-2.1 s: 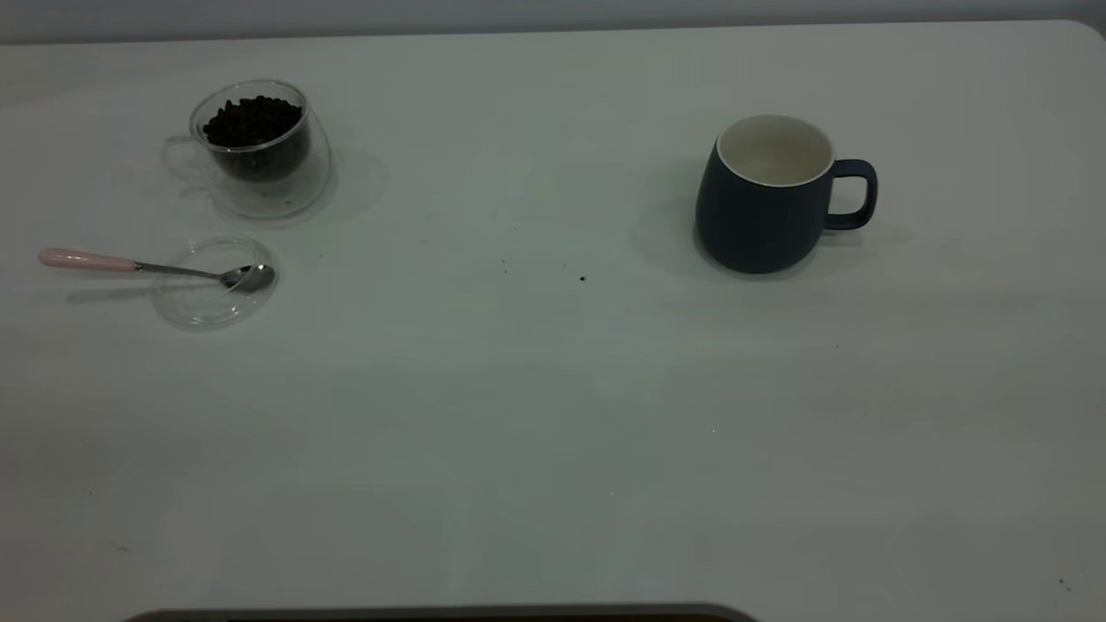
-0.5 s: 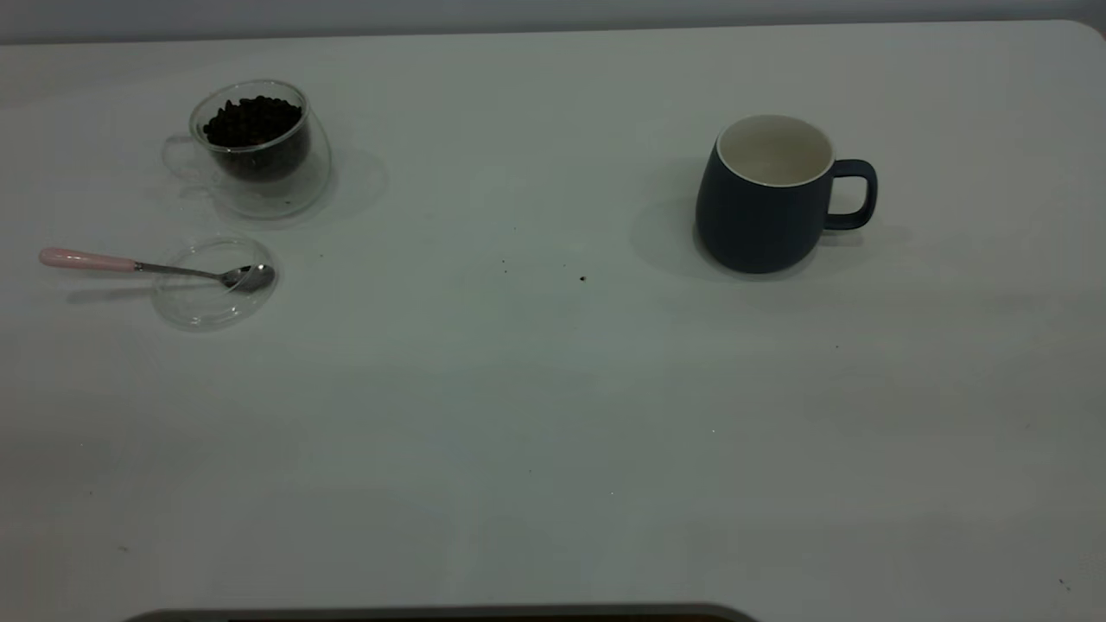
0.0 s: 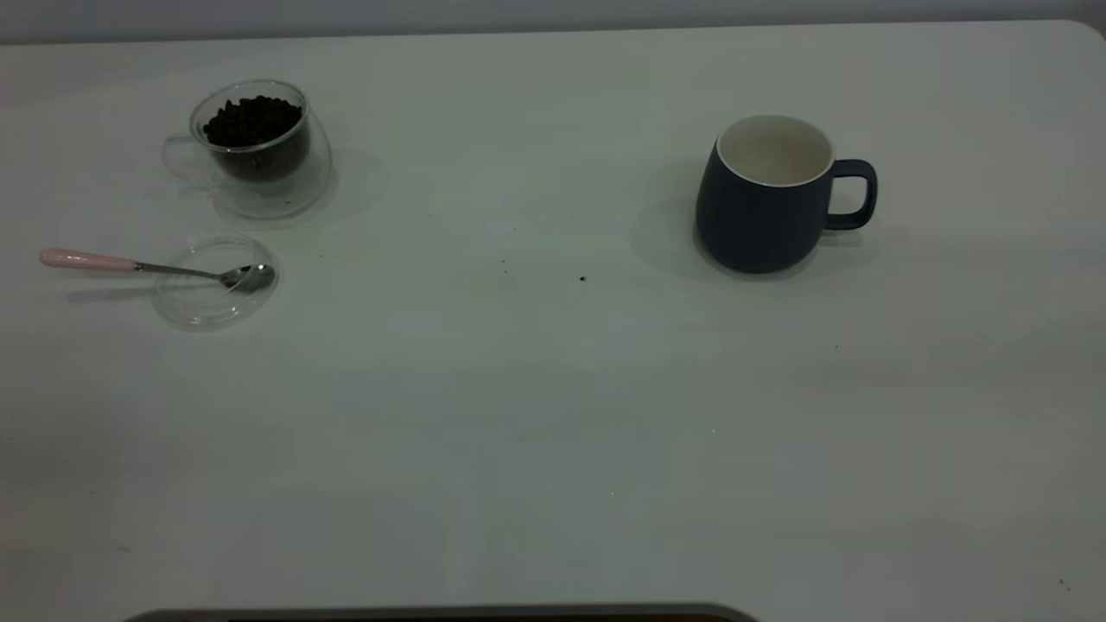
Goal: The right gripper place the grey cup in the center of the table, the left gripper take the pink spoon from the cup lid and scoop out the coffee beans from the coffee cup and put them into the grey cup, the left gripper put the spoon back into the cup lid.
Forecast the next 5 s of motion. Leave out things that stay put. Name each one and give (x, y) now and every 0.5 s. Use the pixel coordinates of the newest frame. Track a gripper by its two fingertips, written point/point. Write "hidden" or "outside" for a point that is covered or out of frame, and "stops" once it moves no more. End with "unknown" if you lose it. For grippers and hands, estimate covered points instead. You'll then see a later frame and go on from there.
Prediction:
dark grey mug: (778, 194) (778, 194) (778, 194) (778, 194) (778, 194) (726, 189) (631, 189) (551, 195) stops
robot's right gripper: outside outside (997, 140)/(1016, 70) (899, 180)/(890, 113) (870, 195)/(858, 137) (814, 228)/(812, 176) (657, 220)/(657, 168) (659, 206)/(665, 157) (713, 71)/(768, 75) outside outside

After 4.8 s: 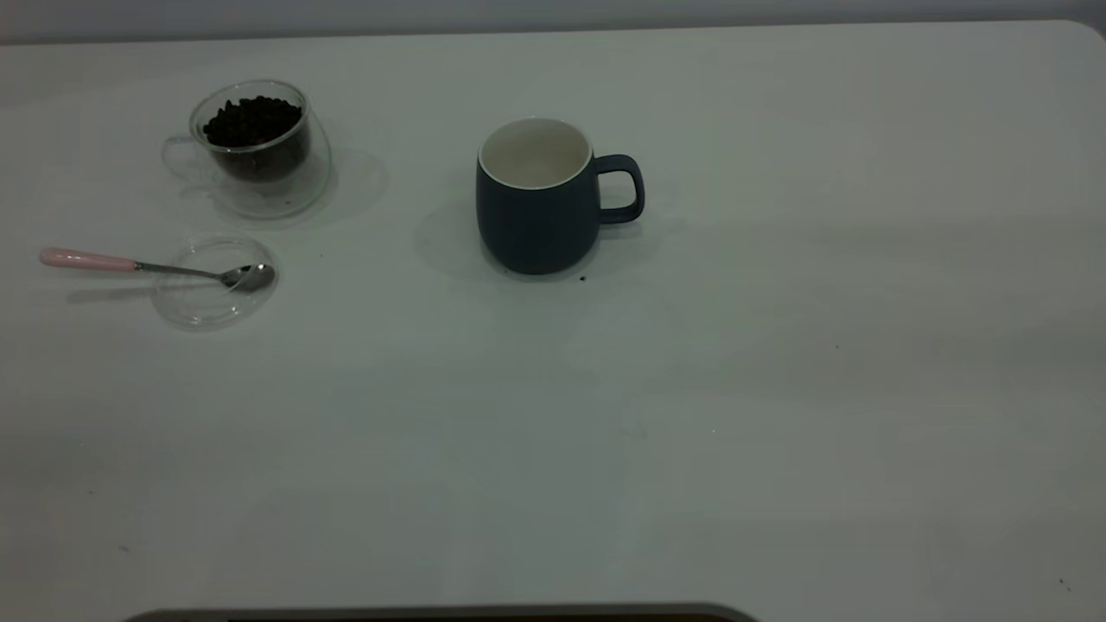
robot's left gripper: outside outside outside outside outside outside outside outside outside (25, 268)/(52, 229) (108, 278)/(135, 246)

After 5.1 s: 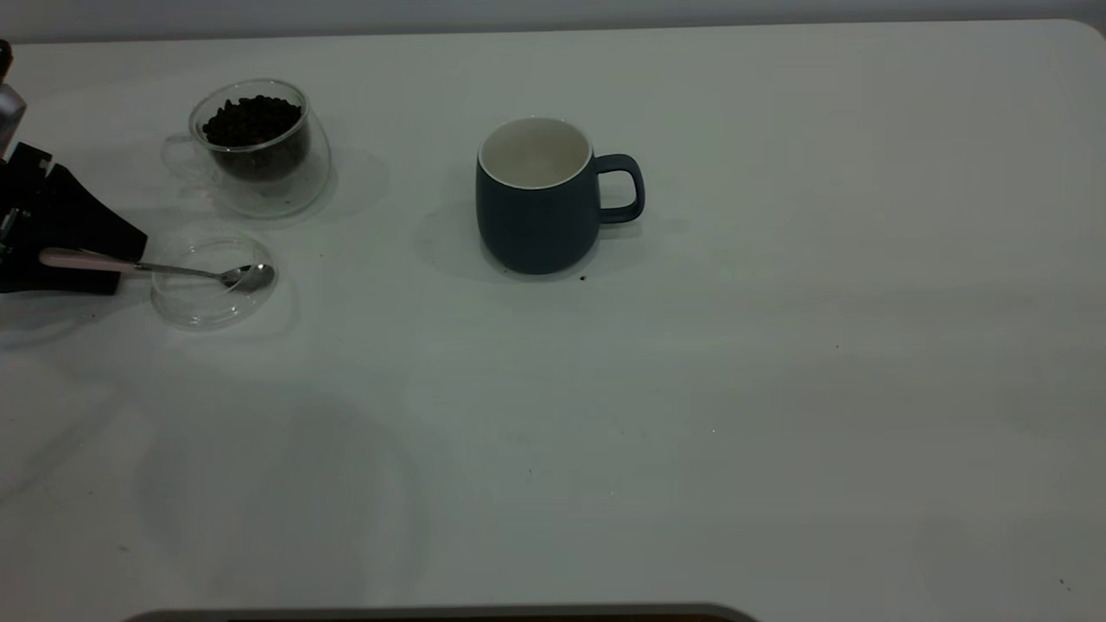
pink-handled spoon: (157, 268) (157, 268) (159, 266) (162, 265) (164, 263) (165, 264) (167, 267) (168, 268) (165, 256) (126, 186) (90, 7)
robot's left gripper: (111, 278)/(138, 245) (110, 285)/(131, 261) (94, 258)/(108, 239) (95, 250)/(104, 235) (97, 249)/(109, 227) (102, 271)/(120, 241) (109, 266)/(126, 233) (111, 274)/(127, 242) (118, 245)/(121, 235) (74, 171)/(77, 162) outside

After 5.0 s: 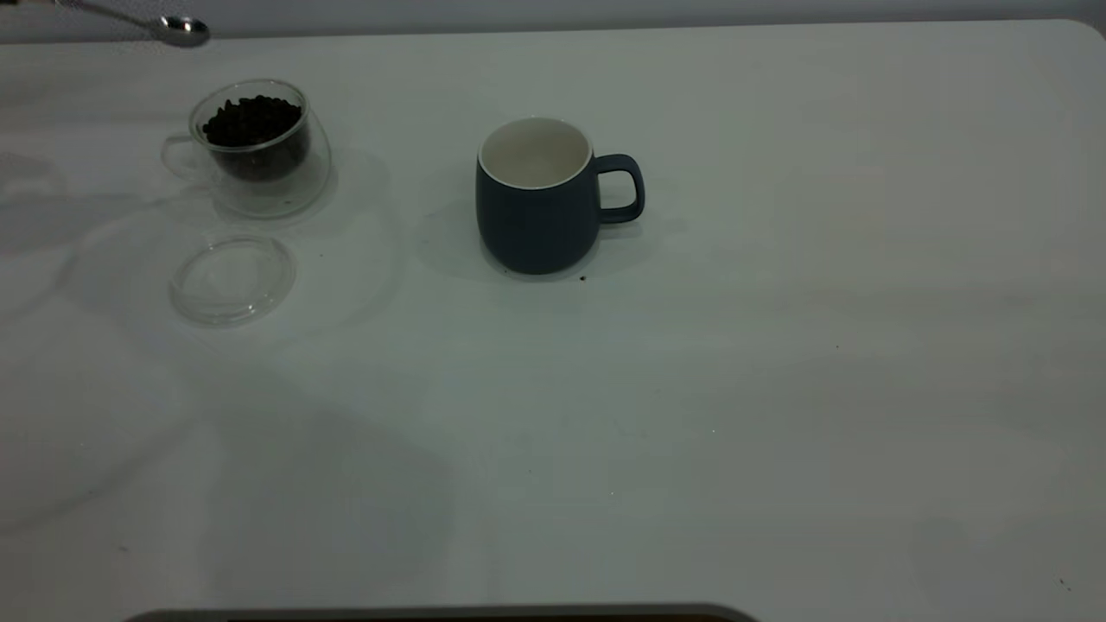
pink-handled spoon: (90, 7) (152, 83) (174, 103) (165, 110) (147, 93) (141, 86) (162, 70) (226, 59) (289, 48) (386, 63) (445, 83)
robot's left gripper: outside (100, 54)/(105, 46) (148, 96)/(152, 88) (117, 83)/(121, 74) (99, 77)/(102, 66) (94, 74)/(96, 64) (97, 51)/(98, 40) (109, 46)/(110, 34) (230, 28)/(231, 16) (353, 41)/(356, 29) (405, 60)/(409, 50)

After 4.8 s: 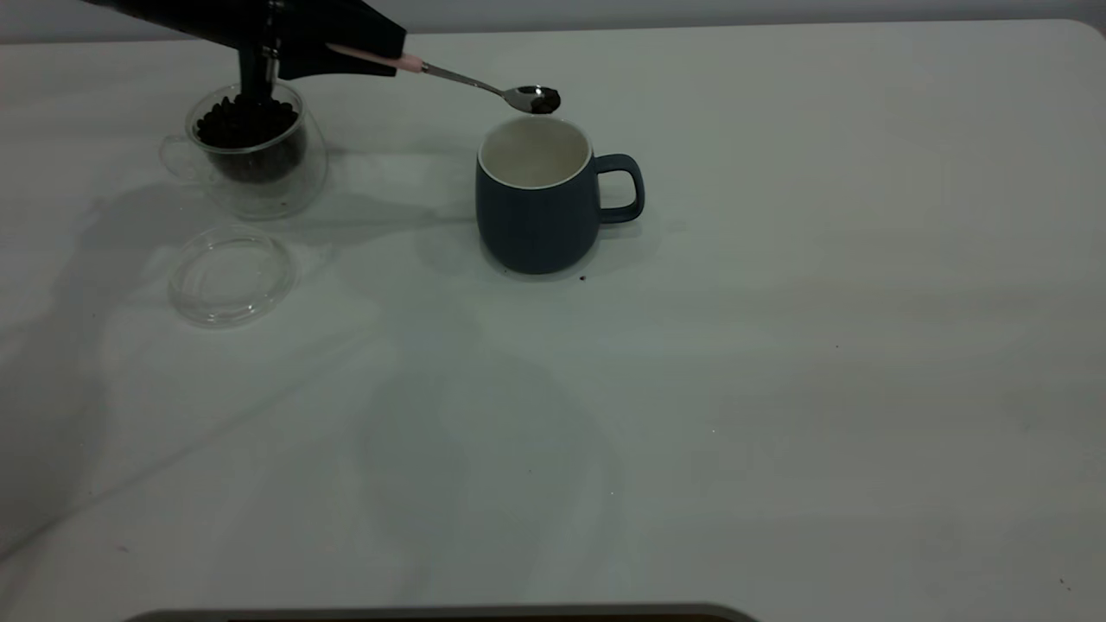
pink-handled spoon: (444, 76) (446, 91) (448, 95) (419, 17) (226, 39) (139, 49) (111, 37) (120, 167) (130, 212) (112, 232) (141, 260)
robot's left gripper: (402, 55)/(406, 44) (407, 65)/(411, 56) (412, 66)/(415, 65) (397, 7)/(399, 4) outside (78, 21)/(83, 11) outside (60, 149)/(64, 139) (82, 196)/(86, 186) (59, 212)/(64, 204) (86, 249)/(91, 241)

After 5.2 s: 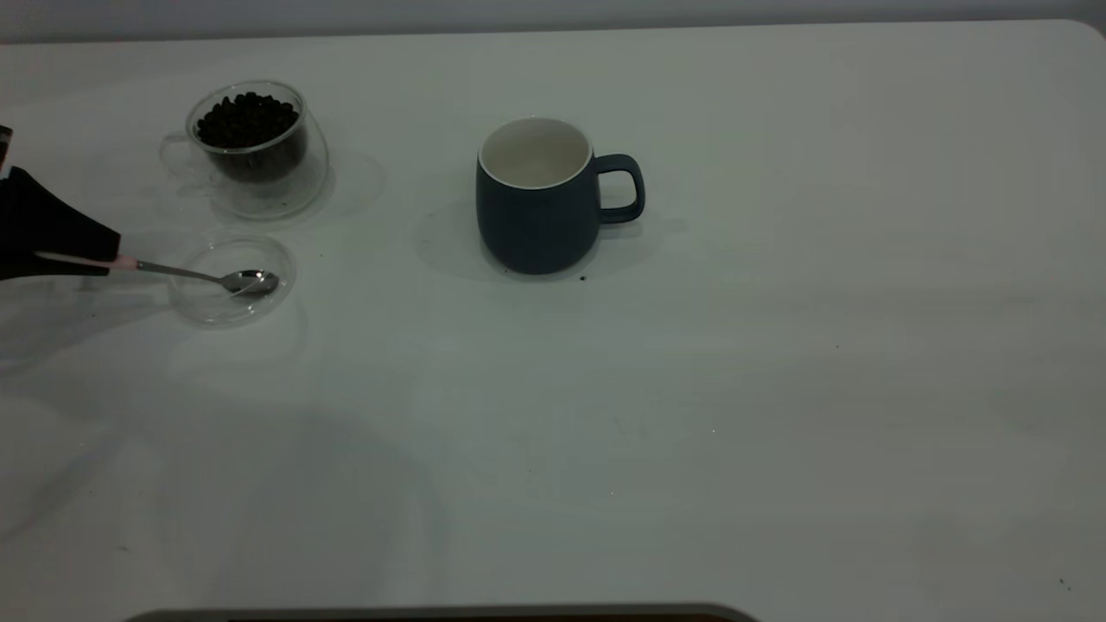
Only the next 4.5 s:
robot's left gripper: (101, 260)/(106, 251) (108, 270)/(118, 253) (89, 291)/(117, 255) outside/(3, 42) outside outside outside outside outside outside

